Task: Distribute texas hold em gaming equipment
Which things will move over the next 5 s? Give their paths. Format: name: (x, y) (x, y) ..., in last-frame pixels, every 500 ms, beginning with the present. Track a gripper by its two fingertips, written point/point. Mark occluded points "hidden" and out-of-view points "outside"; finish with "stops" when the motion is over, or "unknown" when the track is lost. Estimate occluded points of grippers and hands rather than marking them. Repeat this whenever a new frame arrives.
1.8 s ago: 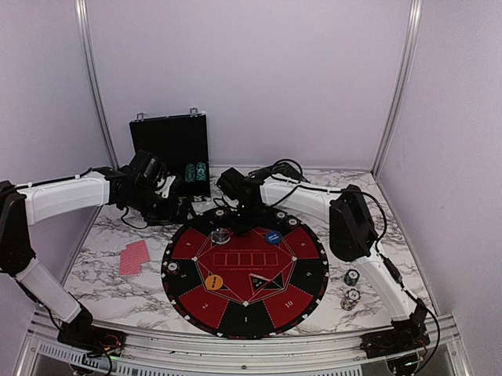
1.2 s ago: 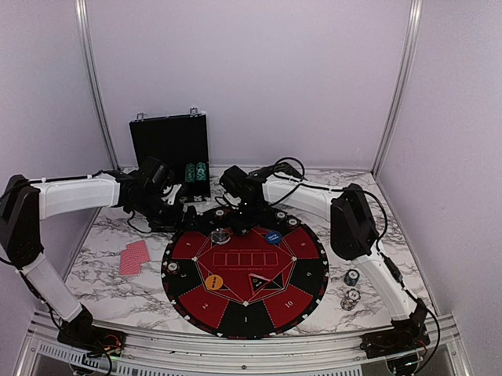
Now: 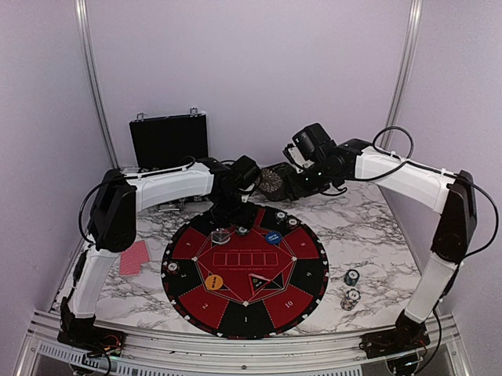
robot's left gripper: (230, 220)/(250, 227) (233, 226)/(251, 233) (234, 229)/(249, 235) (234, 230)/(245, 234) (231, 229)/(242, 233) (222, 227)/(233, 230) (210, 226)/(221, 229) (198, 221)/(208, 223) stops
robot's right gripper: (285, 193)/(303, 188) (304, 181)/(322, 178) (305, 185)/(323, 182) (305, 186)/(324, 184) (305, 187)/(324, 184) stops

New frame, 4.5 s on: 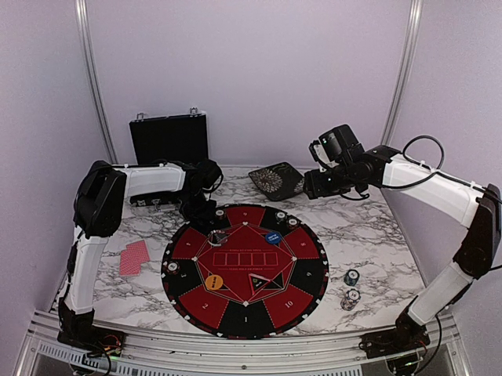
robot's left gripper: (196, 220)/(207, 222) (194, 219)/(208, 223) (191, 219)/(209, 224) (189, 205)/(211, 210) (180, 190)/(208, 195) (179, 191)/(207, 195) (180, 191)/(208, 195) stops
robot's right gripper: (304, 189)/(322, 187) (303, 189)/(322, 187) (303, 190)/(321, 187) (306, 196)/(324, 194) (327, 234)/(346, 233) (337, 262)/(360, 261) (341, 272)/(363, 273) (341, 280)/(360, 281) (343, 279)/(359, 281) (345, 278)/(357, 279) (344, 274)/(355, 275)

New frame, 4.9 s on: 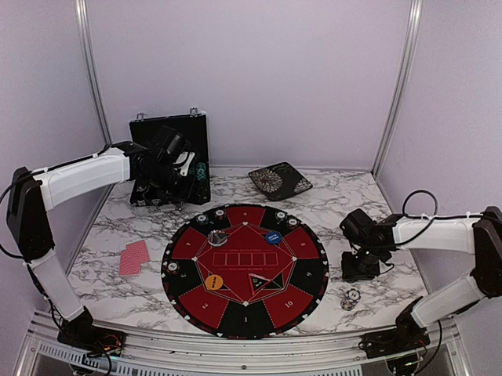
green poker chip stack: (351, 277) (347, 266) (331, 252) hidden hidden hidden hidden hidden hidden (193, 267) (193, 267)
robot's left gripper: (181, 195)/(209, 199) (181, 195)/(209, 199) (172, 197)/(199, 198) (143, 218)/(169, 215) (131, 226)/(157, 221) (131, 227)/(157, 221) (132, 226)/(157, 220) (132, 226)/(157, 220) (133, 227)/(158, 221) (134, 229)/(159, 223) (143, 234)/(168, 230)
robot's right gripper: (344, 276)/(356, 276) (340, 265)/(352, 265) (324, 251)/(336, 251) (278, 243)/(290, 240) (228, 246)/(239, 242) (207, 260)/(218, 255) (198, 269)/(209, 263) (190, 272)/(201, 266) (189, 273)/(200, 267) (183, 274)/(200, 265) (187, 267)/(209, 254)

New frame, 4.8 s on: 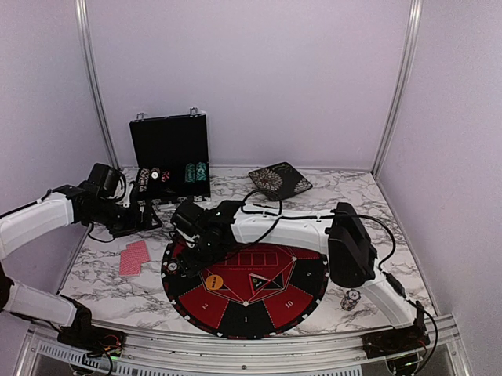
robot's left gripper: (137, 230)/(161, 224) (155, 229)/(182, 229) (177, 227)/(206, 231) (188, 222)/(216, 227) (193, 216)/(220, 223) (193, 213)/(220, 220) (191, 214)/(218, 220) stops
robot's right gripper: (185, 272)/(206, 260) (206, 255)/(228, 243) (258, 241)/(282, 233) (288, 249)/(311, 242) (314, 261)/(338, 256) (336, 282)/(361, 277) (343, 295)/(365, 290) (343, 297)/(362, 294) stops

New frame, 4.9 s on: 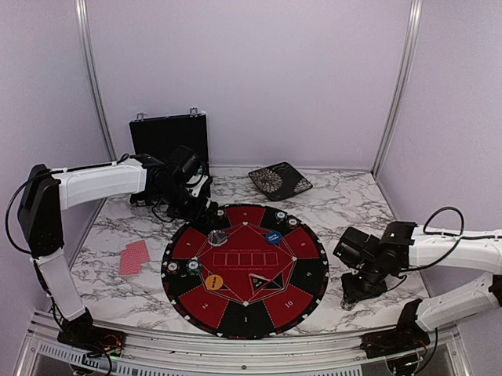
red and white poker chip stack: (353, 295) (350, 290) (336, 276) (318, 255) hidden hidden (268, 224) stops
robot's left gripper: (190, 217)/(217, 224) (190, 218)/(217, 224) (187, 222)/(213, 228) (177, 229)/(203, 235) (176, 224)/(202, 229) stops
robot's right gripper: (345, 299)/(358, 296) (344, 292)/(357, 290) (331, 279)/(345, 275) (299, 247)/(311, 243) (269, 234)/(280, 229) (261, 226)/(272, 222) (263, 228)/(274, 225) (262, 227)/(273, 224) (262, 227)/(272, 224) (262, 227)/(274, 223) (263, 225)/(275, 221)

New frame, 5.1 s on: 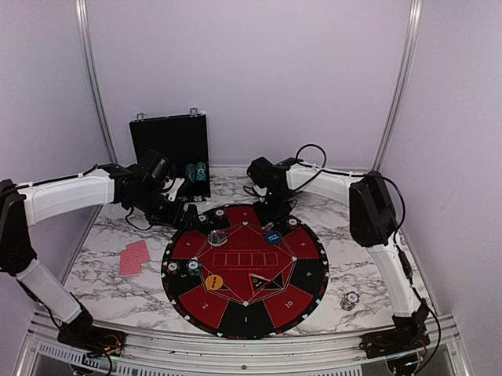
robot's right gripper: (263, 224)/(276, 220) (265, 209)/(278, 204) (291, 226)/(306, 222) (313, 246)/(329, 242) (330, 274)/(349, 271) (341, 292)/(362, 290) (341, 300)/(362, 297) (340, 300)/(357, 298) (342, 302)/(357, 300) (343, 302)/(356, 300) (342, 295)/(354, 294)

